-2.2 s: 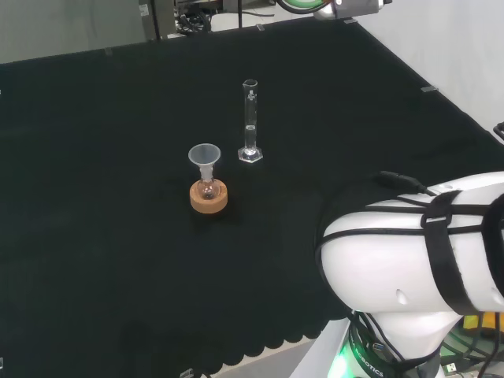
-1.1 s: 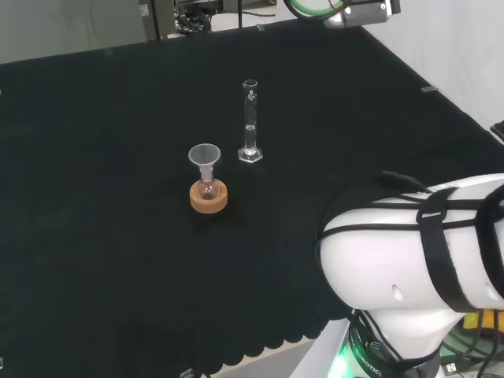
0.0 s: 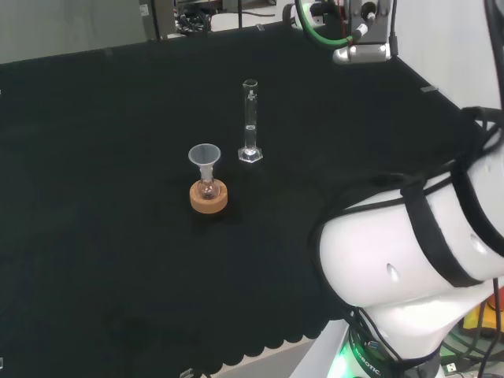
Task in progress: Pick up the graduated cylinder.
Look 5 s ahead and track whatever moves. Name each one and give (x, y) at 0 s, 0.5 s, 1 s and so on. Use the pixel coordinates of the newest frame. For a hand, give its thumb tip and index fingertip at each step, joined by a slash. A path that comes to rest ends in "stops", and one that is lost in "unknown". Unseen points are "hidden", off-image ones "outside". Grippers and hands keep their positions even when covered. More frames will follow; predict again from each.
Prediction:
white and black robot hand: (285, 14)/(299, 0) (284, 38)/(302, 13) (293, 54)/(309, 23) (304, 22)/(323, 2) (285, 65)/(296, 37) (269, 102)/(274, 68) (266, 114)/(271, 78) (260, 118)/(264, 83) (252, 120)/(257, 85) (245, 122)/(251, 87) (242, 124)/(248, 90)

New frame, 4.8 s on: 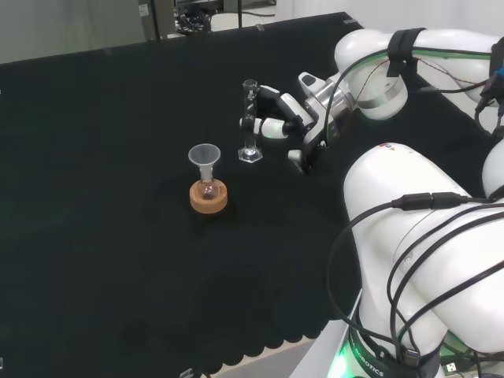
white and black robot hand: (243, 124)/(248, 89) (241, 123)/(247, 90) (243, 122)/(247, 92) (244, 123)/(246, 94) (244, 123)/(245, 95) (244, 122)/(243, 98) (243, 121)/(241, 101) (243, 121)/(242, 98) (243, 121)/(239, 105) stops

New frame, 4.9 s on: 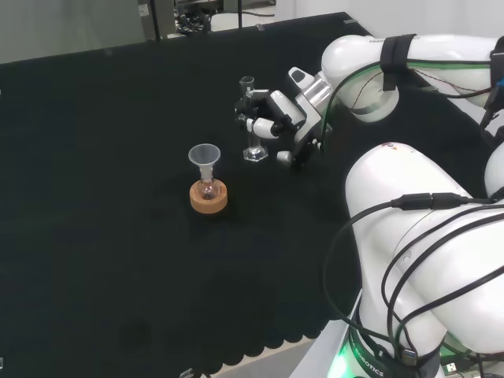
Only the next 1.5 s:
glass graduated cylinder: (251, 120) (253, 112) (259, 106) (262, 103)
white and black robot hand: (238, 120)/(238, 107) (239, 115)/(239, 102) (247, 109)/(245, 96) (248, 107)/(247, 95)

